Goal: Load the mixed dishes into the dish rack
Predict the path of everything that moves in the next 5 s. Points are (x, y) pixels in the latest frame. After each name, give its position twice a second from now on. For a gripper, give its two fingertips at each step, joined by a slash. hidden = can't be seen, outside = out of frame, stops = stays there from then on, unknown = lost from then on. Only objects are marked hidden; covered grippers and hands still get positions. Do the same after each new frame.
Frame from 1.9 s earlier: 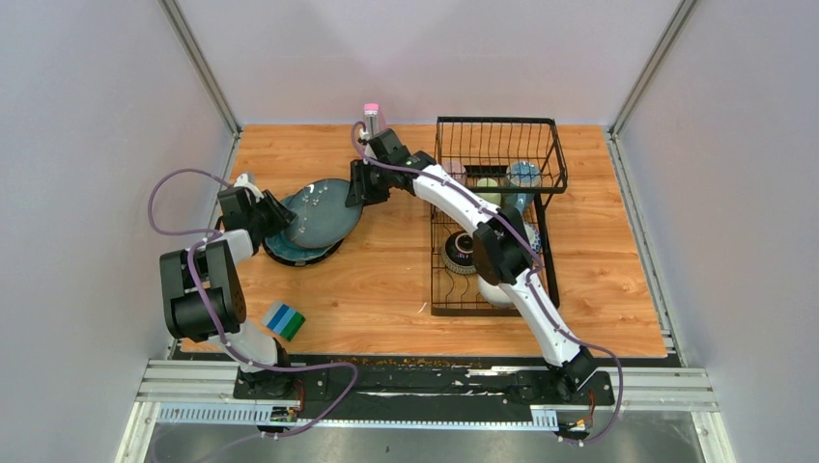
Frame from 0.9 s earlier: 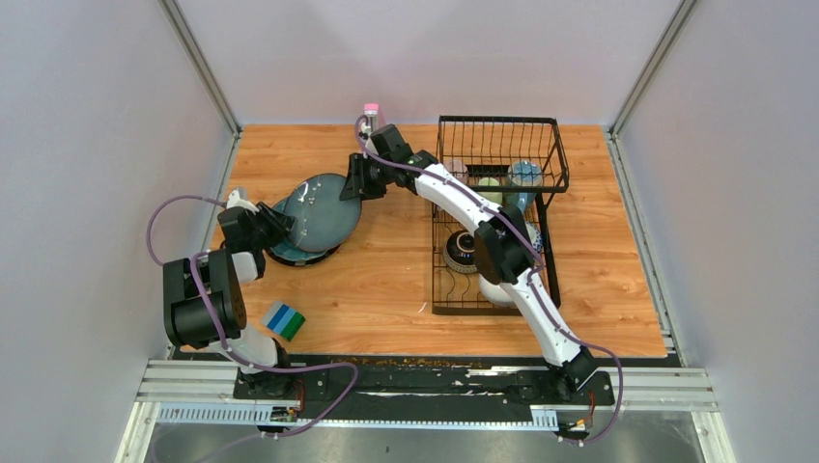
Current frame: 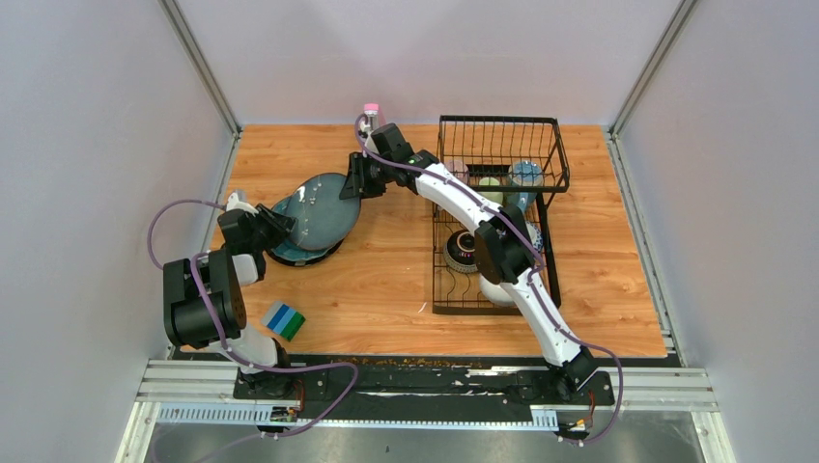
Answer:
dark gray-blue blossom plate: (320, 211) (321, 211) (321, 210) (322, 209) (324, 210) (325, 209) (328, 207) (339, 201) (348, 200) (356, 200) (360, 200)
robot's left gripper: (293, 222)/(298, 218) (294, 222)/(298, 218) (295, 222)/(300, 218) (296, 222)/(300, 217) (296, 222)/(302, 217) (300, 224)/(313, 215) (298, 224)/(318, 212) (313, 204)/(324, 201) (325, 193)/(325, 193) (327, 188)/(327, 188) (333, 188)/(333, 188)
robot's right gripper: (341, 198)/(351, 199) (342, 198)/(351, 199) (344, 198)/(349, 198) (345, 198)/(349, 198) (346, 199)/(349, 199) (348, 196)/(351, 196) (348, 198)/(351, 198) (361, 190)/(364, 190) (378, 190)/(380, 190) (381, 191)/(384, 190) (376, 205)/(379, 204)

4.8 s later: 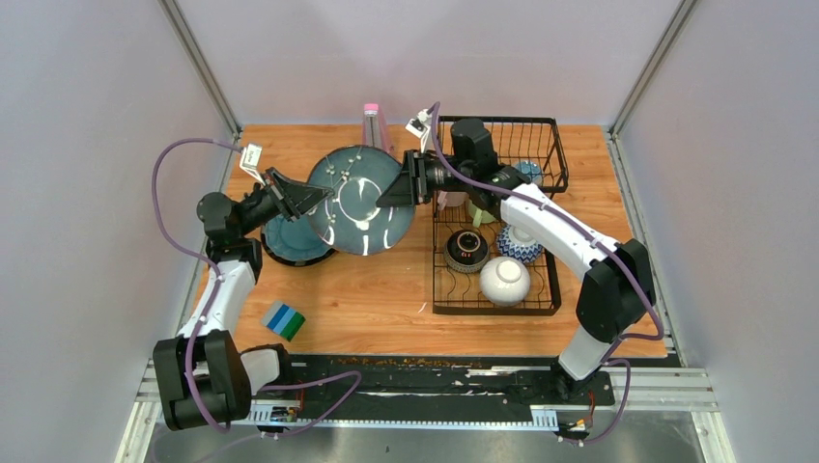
dark gray-blue blossom plate: (360, 200) (361, 202) (363, 200) (362, 196) (361, 194) (370, 191) (379, 188) (390, 175) (432, 139) (489, 109) (545, 99)
robot's left gripper: (332, 189)/(332, 189) (333, 190)/(333, 190) (334, 190)/(334, 190) (333, 189)/(333, 189) (331, 188)/(331, 188) (327, 185)/(330, 184) (321, 194)/(333, 189) (296, 191)/(320, 184) (280, 211)/(307, 197) (278, 221)/(306, 205) (277, 225)/(305, 209)
robot's right gripper: (376, 203)/(380, 202) (377, 207)/(380, 206) (386, 203)/(392, 202) (391, 199)/(394, 199) (390, 196)/(392, 196) (392, 198)/(394, 198) (402, 196)/(405, 196) (417, 186)/(420, 186) (455, 127)/(459, 126) (521, 91)/(526, 91) (568, 80)/(574, 80)

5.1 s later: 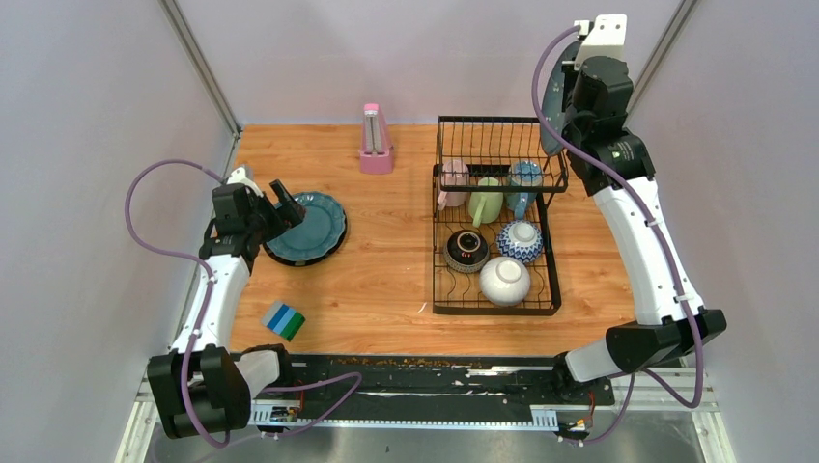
dark gray-blue blossom plate: (561, 98) (550, 112) (543, 129) stops
robot's left gripper: (275, 226)/(304, 209) (273, 226)/(302, 210) (270, 228)/(300, 212) (267, 230)/(297, 214) (259, 234)/(289, 216) (255, 248)/(282, 226) (261, 250)/(286, 228) (266, 247)/(288, 227) (272, 248)/(293, 229) (276, 247)/(296, 230) (287, 247)/(303, 234)
robot's right gripper: (586, 79)/(592, 79) (574, 95)/(579, 94) (562, 108)/(571, 107) (548, 104)/(590, 100) (533, 77)/(583, 73) (362, 135)/(393, 116) (320, 179)/(348, 165) (326, 208)/(349, 202) (331, 218)/(352, 215) (335, 216)/(347, 216) (336, 208)/(347, 209)

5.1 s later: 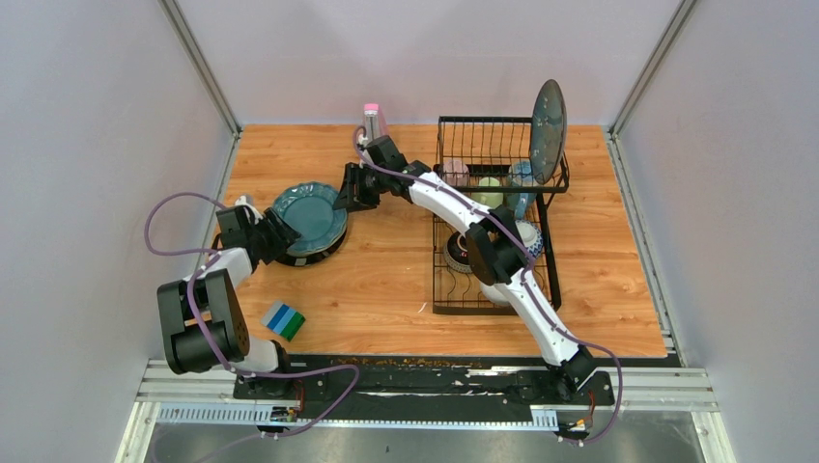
teal scalloped plate: (308, 219) (305, 221) (302, 226) (303, 225) (305, 224) (306, 225) (309, 225) (314, 221) (315, 218) (323, 212) (326, 208)
robot's left gripper: (287, 247)/(302, 235) (279, 252)/(300, 235) (257, 243)/(283, 222) (262, 234)/(283, 219) (284, 228)/(293, 222) (291, 225)/(300, 218) (278, 230)/(300, 215) (278, 236)/(299, 221) (285, 227)/(297, 218) (293, 227)/(302, 221) (294, 228)/(306, 219)
robot's right gripper: (336, 208)/(347, 210) (334, 210)/(343, 213) (335, 215)/(344, 217) (334, 215)/(344, 218) (336, 217)/(344, 219) (341, 218)/(343, 218) (348, 215)/(351, 216) (354, 210)/(356, 211) (351, 210)/(356, 211) (345, 212)/(351, 214) (348, 205)/(354, 207)

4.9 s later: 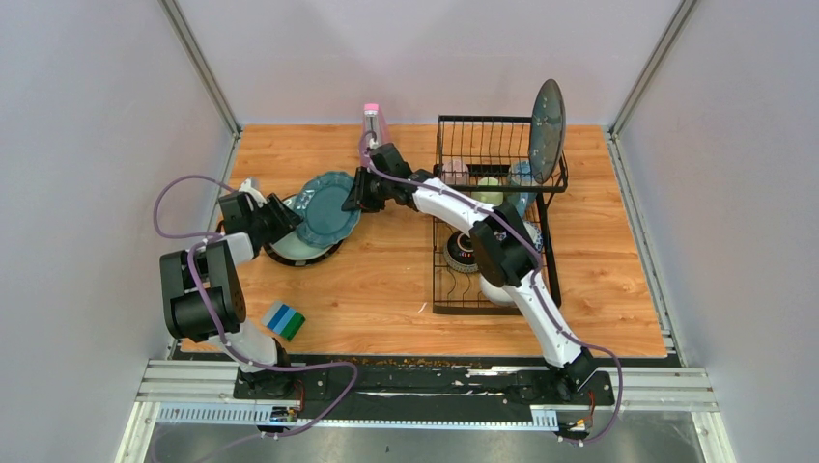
teal scalloped plate: (325, 208) (331, 203) (353, 174) (375, 144) (404, 115) (461, 100) (511, 89) (529, 109) (517, 126) stops
robot's left gripper: (294, 227)/(305, 219) (293, 234)/(308, 222) (282, 232)/(303, 217) (266, 227)/(291, 209) (264, 231)/(290, 212) (265, 234)/(291, 214) stops
robot's right gripper: (347, 207)/(353, 208) (352, 198)/(357, 199) (363, 193)/(369, 193) (377, 162)/(383, 161) (435, 110)/(443, 109) (498, 95)/(507, 95) (525, 100)/(534, 100) (543, 116)/(551, 118) (529, 127)/(537, 127) stops

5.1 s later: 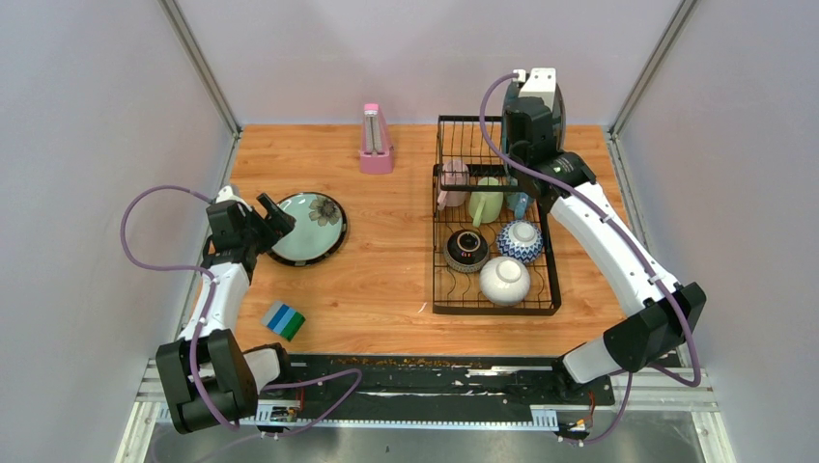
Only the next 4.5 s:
robot's left gripper: (268, 238)/(293, 219) (268, 238)/(293, 219) (268, 240)/(293, 220) (263, 243)/(289, 222) (258, 246)/(284, 225) (252, 247)/(278, 225) (262, 244)/(286, 223) (266, 250)/(291, 228) (272, 243)/(295, 223) (285, 237)/(304, 222)
robot's right gripper: (525, 130)/(535, 130) (524, 126)/(538, 127) (509, 125)/(544, 126) (500, 121)/(542, 121) (488, 117)/(529, 113) (388, 142)/(417, 124) (345, 175)/(366, 171) (334, 204)/(354, 204) (329, 215)/(349, 215) (332, 215)/(353, 216)

